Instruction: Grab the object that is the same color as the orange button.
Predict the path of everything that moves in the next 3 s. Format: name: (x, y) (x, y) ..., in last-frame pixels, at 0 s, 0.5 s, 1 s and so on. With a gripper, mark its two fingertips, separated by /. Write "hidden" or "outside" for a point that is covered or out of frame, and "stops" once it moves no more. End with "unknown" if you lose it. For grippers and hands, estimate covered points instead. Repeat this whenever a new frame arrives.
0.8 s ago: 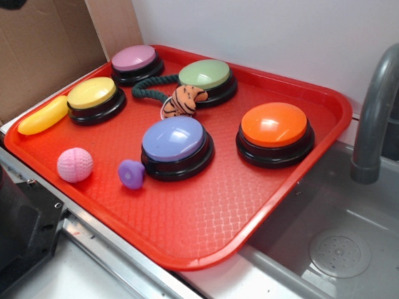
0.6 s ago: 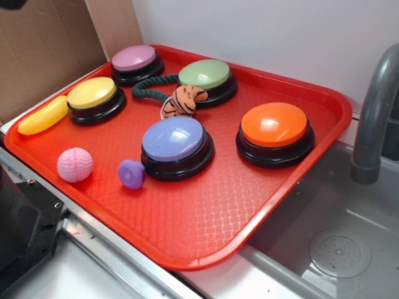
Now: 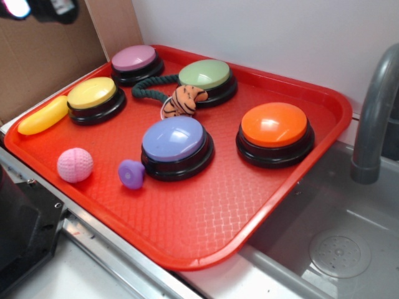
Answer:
orange striped plush tiger: (183, 102) (183, 102) (183, 102) (183, 102) (181, 103) (170, 96) (129, 78)
robot's right gripper: (32, 18)/(69, 19) (84, 40)/(133, 31) (138, 71)/(188, 61) (164, 92)/(210, 83) (175, 105)/(209, 100) (170, 98)/(199, 94) (129, 72)/(156, 75)

